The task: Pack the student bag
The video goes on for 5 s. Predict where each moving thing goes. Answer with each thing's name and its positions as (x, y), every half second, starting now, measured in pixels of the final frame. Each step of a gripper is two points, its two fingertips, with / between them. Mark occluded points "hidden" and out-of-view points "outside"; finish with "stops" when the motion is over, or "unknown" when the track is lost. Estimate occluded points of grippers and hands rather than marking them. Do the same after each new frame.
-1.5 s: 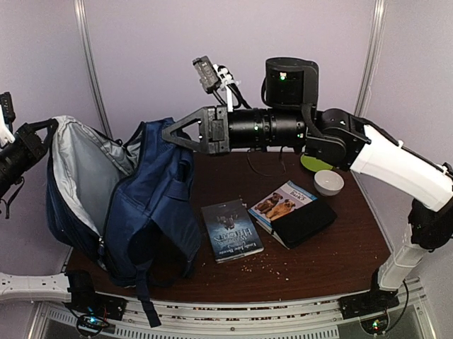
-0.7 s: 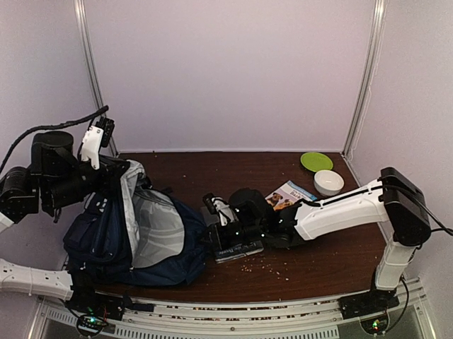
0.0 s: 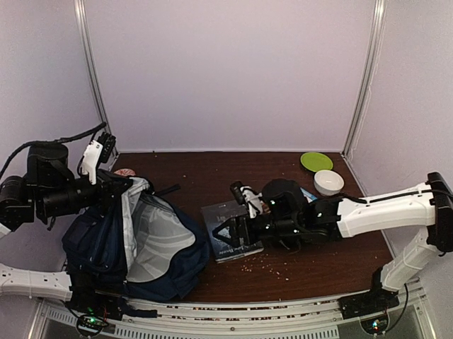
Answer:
navy blue backpack: (133, 242) (134, 246) (135, 250) (136, 251) (136, 251) (135, 251) (133, 241) (133, 240) (137, 242) (138, 239) (146, 238)
black zippered pencil case: (304, 222) (304, 222) (304, 222) (304, 222) (302, 220) (294, 207) (235, 220) (184, 241) (164, 222) (162, 217) hidden
robot's left gripper: (132, 182)/(132, 182) (134, 195)/(134, 195) (136, 198)/(136, 198) (138, 198)/(138, 198) (136, 199)/(136, 199) (134, 195)/(134, 195) (142, 178)/(142, 178) (152, 176)/(152, 176) (162, 179)/(162, 179) (171, 178)/(171, 178) (186, 172)/(186, 172)
robot's right gripper: (214, 232)/(231, 227) (281, 227)/(298, 235) (306, 221)/(318, 237) (303, 224)/(312, 242) (301, 227)/(303, 232) (308, 211)/(310, 215) (239, 232)/(241, 233) (195, 249)/(198, 252) (172, 227)/(175, 230) (153, 226)/(157, 229) (146, 238)/(150, 241)

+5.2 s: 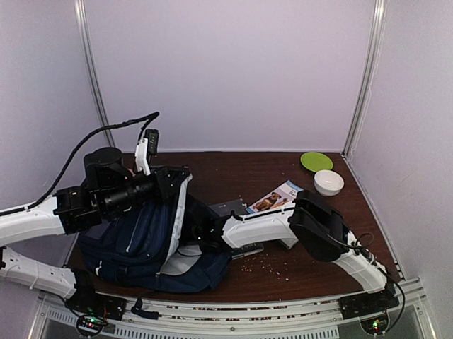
navy blue backpack: (150, 239) (147, 230) (147, 228) (149, 227) (154, 243) (152, 247) (150, 251) (150, 251) (149, 248) stops
black zippered pencil case: hidden (150, 208) (142, 209) (135, 213) hidden hidden (142, 227) stops
robot's left gripper: (189, 171)/(189, 171) (154, 156)/(154, 156) (127, 155)/(127, 155) (116, 157)/(116, 157) (144, 182)/(144, 182) (140, 193)/(140, 193) (137, 192)/(137, 192) (134, 192)/(134, 192) (130, 190)/(130, 190) (121, 185)/(121, 185) (118, 184)/(118, 184)
robot's right gripper: (139, 237)/(143, 240) (130, 221)/(146, 234) (134, 213)/(157, 224) (159, 176)/(181, 189) (269, 185)/(289, 196) (287, 210)/(300, 223) (289, 212)/(295, 222) (290, 218)/(291, 220) (299, 227)/(299, 227) (292, 223)/(303, 236) (269, 191)/(285, 199)

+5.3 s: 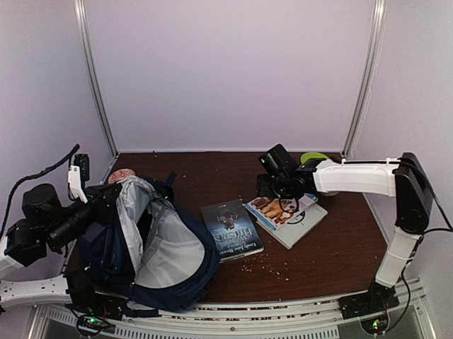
book with dogs on its cover: (281, 204) (281, 204) (281, 204) (281, 204) (287, 203) stops
robot's left gripper: (120, 186)/(120, 186) (122, 187)/(122, 187) (123, 188)/(123, 188) (123, 188)/(123, 188) (124, 188)/(124, 188) (126, 189)/(126, 189) (129, 189)/(129, 189) (131, 190)/(131, 190) stops
robot's right gripper: (259, 187)/(278, 189) (245, 180)/(261, 179) (246, 187)/(259, 185) (252, 195)/(263, 191) (260, 205)/(269, 200) (276, 209)/(286, 204) (292, 204)/(309, 211) (301, 212)/(313, 224) (297, 212)/(307, 225) (300, 220)/(302, 223) (303, 224)/(303, 224)

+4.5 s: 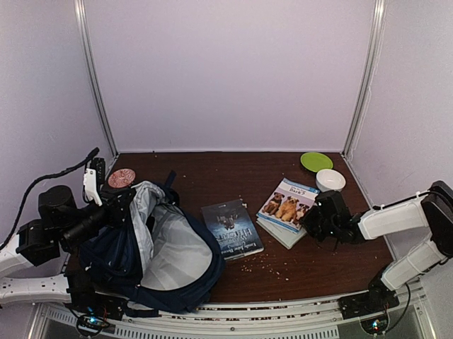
book with dogs on its cover: (288, 205) (288, 205) (289, 206) (289, 206) (289, 206) (289, 206) (289, 206) (289, 206) (288, 205) (284, 201) (278, 183)
robot's left gripper: (134, 190)/(134, 190) (134, 190)/(134, 190) (148, 191)/(167, 201) (191, 134)/(216, 144) (258, 182)/(278, 189) (258, 195)/(275, 197) (260, 205)/(274, 205) (254, 212)/(270, 212) (262, 217)/(268, 217) (266, 209)/(266, 209) (255, 192)/(255, 192)
robot's right gripper: (300, 220)/(302, 223) (303, 224)/(303, 224) (313, 224)/(315, 226) (308, 217)/(320, 224) (304, 213)/(317, 221) (299, 212)/(310, 221) (297, 211)/(308, 221) (297, 211)/(308, 221) (297, 212)/(308, 221) (297, 208)/(308, 217) (303, 198)/(311, 212)

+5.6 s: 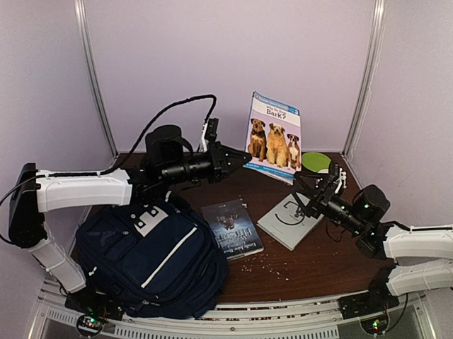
navy blue backpack: (153, 256) (153, 256) (153, 256) (153, 256) (153, 256) (153, 256) (153, 254) (152, 252) (144, 241) (137, 245) (136, 253)
book with dogs on its cover: (274, 138) (276, 136) (275, 134) (277, 138) (293, 169) (300, 194) (289, 199) (278, 204) (235, 210) (189, 230) (166, 249)
robot's left gripper: (250, 158)/(250, 158) (253, 158)/(253, 158) (249, 162)/(249, 162) (246, 165)/(248, 163) (198, 197)/(221, 204) (194, 248)/(213, 268) (204, 258)/(206, 260) (182, 217)/(182, 217) (141, 177)/(141, 177) (141, 185)/(141, 185) (147, 192)/(147, 192)
robot's right gripper: (295, 174)/(291, 190) (291, 164)/(282, 181) (293, 154)/(286, 161) (289, 158)/(288, 159) (306, 180)/(306, 181) (315, 213)/(315, 213) (313, 215)/(314, 215) (295, 223)/(295, 223) (263, 225)/(263, 225) (203, 241)/(203, 241) (191, 260)/(191, 260)

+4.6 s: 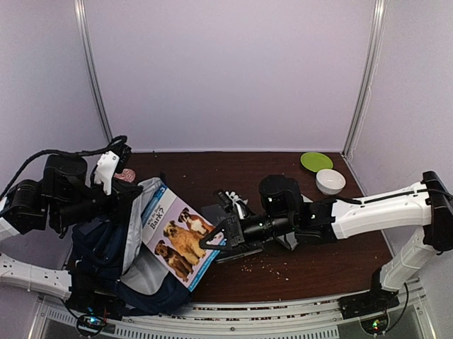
navy blue backpack: (136, 248) (136, 255) (140, 251) (140, 250) (141, 249) (141, 249) (144, 248) (154, 247) (161, 245) (167, 246) (171, 247)
book with dogs on its cover: (178, 237) (162, 254) (149, 238) (142, 235) (135, 233) (128, 232) (132, 234) (153, 237) (163, 236) (171, 239) (176, 240)
robot's left gripper: (140, 188)/(140, 188) (154, 195)/(154, 195) (159, 192)/(159, 192) (155, 191)/(155, 191) (154, 191)/(154, 191) (157, 190)/(157, 190) (160, 195)/(160, 195) (162, 189)/(162, 189) (165, 183)/(165, 183) (176, 182)/(176, 182) (188, 187)/(188, 187)
robot's right gripper: (200, 246)/(201, 246) (184, 259)/(184, 260) (168, 233)/(168, 234) (164, 232)/(164, 232) (154, 234)/(154, 235) (145, 232)/(146, 233) (147, 233)/(153, 238) (165, 227)/(180, 237) (182, 220)/(200, 226) (196, 213)/(214, 217) (204, 245)/(220, 248)

